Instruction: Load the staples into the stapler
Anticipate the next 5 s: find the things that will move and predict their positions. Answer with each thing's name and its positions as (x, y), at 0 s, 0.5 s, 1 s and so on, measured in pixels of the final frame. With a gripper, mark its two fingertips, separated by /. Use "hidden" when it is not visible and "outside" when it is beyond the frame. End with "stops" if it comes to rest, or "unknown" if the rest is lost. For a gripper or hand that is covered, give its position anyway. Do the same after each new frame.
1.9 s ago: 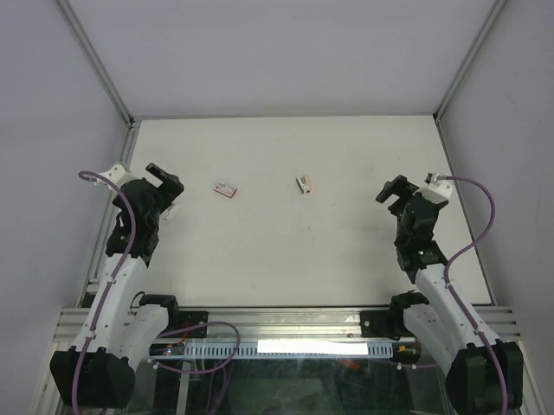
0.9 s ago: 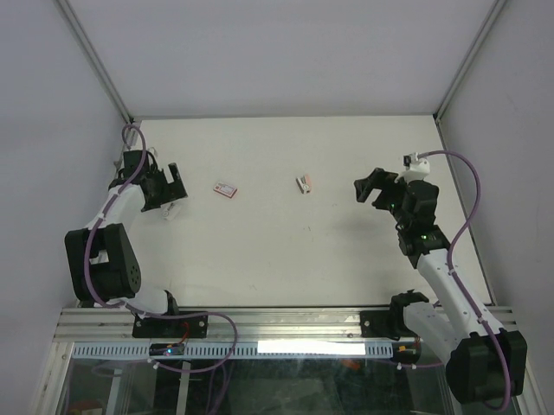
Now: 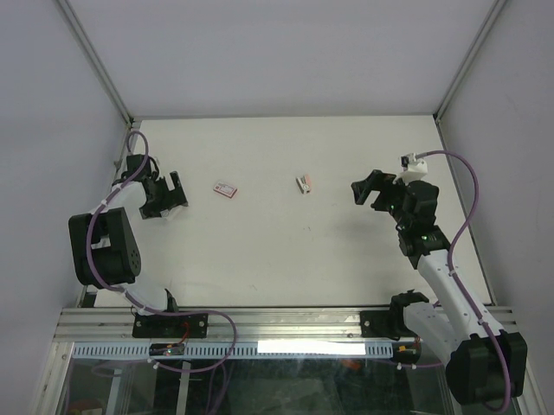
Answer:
white stapler: (173, 211) hidden (181, 207) (199, 209) (234, 211) (270, 214) (282, 235) (283, 241) (284, 241) stops
robot's left gripper: (161, 214)/(187, 204) (173, 219)/(201, 213) (174, 214)/(201, 207) (177, 208)/(193, 204) (185, 207)/(193, 206) (268, 198)/(272, 201) (288, 241)/(287, 245) (289, 241)/(287, 245) (290, 242)/(288, 245) (290, 241)/(289, 245) (292, 240)/(294, 242)
robot's right gripper: (353, 184)/(379, 186) (352, 184)/(378, 187) (352, 185)/(377, 188) (351, 186)/(377, 189) (349, 186)/(375, 188) (318, 203)/(330, 201) (306, 222)/(307, 221) (298, 236)/(298, 235) (293, 240)/(293, 240) (293, 240)/(293, 239) (304, 232)/(305, 232)

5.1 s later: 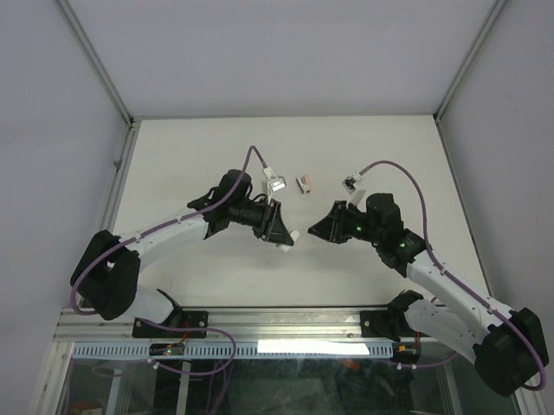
white stapler: (288, 240) (280, 236) hidden hidden (298, 232) (298, 238) (298, 239) (297, 237) (300, 236) stops
robot's left gripper: (290, 240)/(293, 242) (279, 237)/(286, 239) (269, 233)/(288, 241) (273, 238)/(281, 241) (282, 239)/(290, 243) (295, 241)/(299, 246) (300, 247)/(301, 252) (288, 219)/(303, 239) (291, 230)/(303, 246) (295, 236)/(299, 242) (295, 235)/(299, 241)
robot's right gripper: (309, 230)/(310, 230) (325, 232)/(327, 232) (325, 232)/(328, 232) (326, 233)/(329, 233) (322, 230)/(326, 230) (309, 233)/(315, 226) (305, 241)/(305, 239) (302, 231)/(304, 232) (302, 231)/(304, 232) (305, 221)/(315, 226) (313, 221)/(316, 224)

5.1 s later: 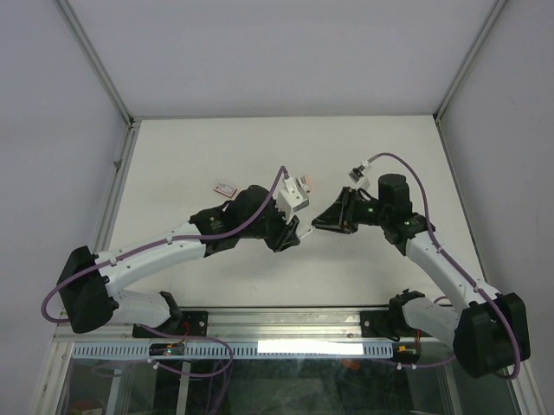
white stapler: (302, 233) (300, 235) (301, 228) (311, 214) (313, 215) (312, 216) (310, 218) (309, 220) (308, 223) stops
robot's left gripper: (295, 235)/(299, 241) (293, 236)/(297, 242) (284, 217)/(305, 239) (280, 206)/(309, 208) (291, 210)/(319, 211) (289, 212)/(316, 213) (287, 214)/(314, 215) (284, 216)/(311, 217) (284, 219)/(310, 219) (279, 222)/(305, 223) (274, 225)/(297, 225)
robot's right gripper: (312, 223)/(315, 225) (306, 227)/(306, 227) (307, 225)/(307, 225) (323, 212)/(323, 212) (320, 214)/(320, 214) (318, 214)/(318, 214) (319, 216)/(319, 216) (317, 218)/(317, 218) (316, 220)/(316, 220) stops

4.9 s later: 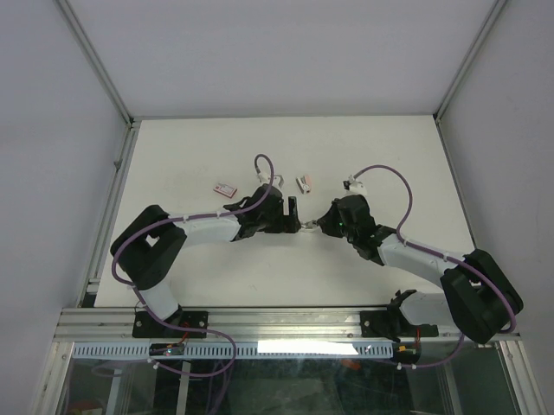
pink stapler: (304, 184) (304, 184) (304, 184) (304, 184) (304, 184) (304, 184) hidden hidden (294, 207) stops
robot's left gripper: (275, 225)/(299, 225) (270, 222)/(293, 221) (257, 212)/(284, 210) (245, 203)/(270, 198) (205, 177)/(232, 172) (194, 186)/(223, 182) (195, 186)/(223, 182) (207, 188)/(234, 184) (268, 190)/(286, 186) (289, 204)/(299, 201) (291, 202)/(295, 201)
robot's right gripper: (320, 221)/(320, 221) (325, 221)/(325, 221) (334, 223)/(345, 230) (336, 218)/(352, 225) (307, 185)/(327, 184) (299, 187)/(315, 183) (303, 187)/(311, 185) (305, 181)/(313, 178) (292, 214)/(299, 209) stops

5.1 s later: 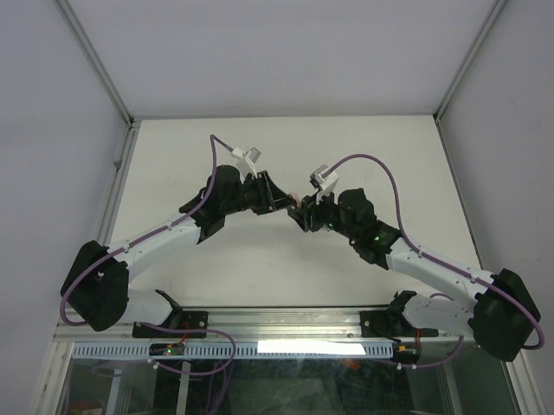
pink stapler: (293, 202) (281, 201) (279, 212) (279, 216) (279, 217) (282, 215) stops
robot's left gripper: (290, 202)/(295, 201) (277, 197)/(282, 200) (277, 210)/(282, 217) (279, 214)/(284, 221) (278, 216)/(283, 222) (281, 211)/(286, 218) (285, 208)/(291, 216) (286, 210)/(291, 217) (286, 211)/(291, 218) stops
robot's right gripper: (289, 211)/(298, 204) (298, 205)/(317, 195) (285, 212)/(301, 211) (282, 213)/(294, 211) (282, 215)/(285, 215) (289, 211)/(289, 211) (295, 210)/(295, 210) (295, 211)/(295, 211) (296, 212)/(296, 212) (296, 212)/(296, 212) (296, 205)/(303, 205)

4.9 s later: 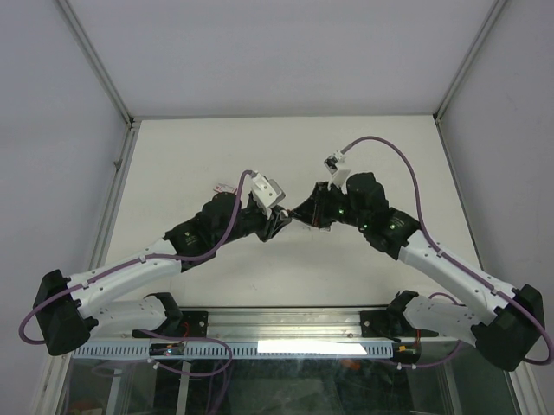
pink stapler: (285, 214) (283, 220) (285, 220) (284, 220) (283, 219) (289, 216) (296, 215) (278, 230) (268, 235) stops
robot's left gripper: (286, 212)/(291, 219) (282, 217)/(288, 224) (282, 217)/(288, 224) (281, 217)/(287, 223) (281, 215)/(286, 222) (282, 212)/(287, 219) (284, 214)/(289, 221) (279, 217)/(286, 227) (275, 215)/(292, 229) (245, 232)/(269, 235) (251, 234)/(266, 236)
robot's right gripper: (293, 211)/(295, 211) (294, 208)/(306, 208) (285, 209)/(296, 210) (284, 212)/(291, 213) (285, 213)/(285, 213) (303, 203)/(303, 203) (317, 198)/(318, 198) (337, 194)/(337, 194) (329, 203)/(330, 203) (317, 210)/(324, 210) (318, 212)/(325, 212)

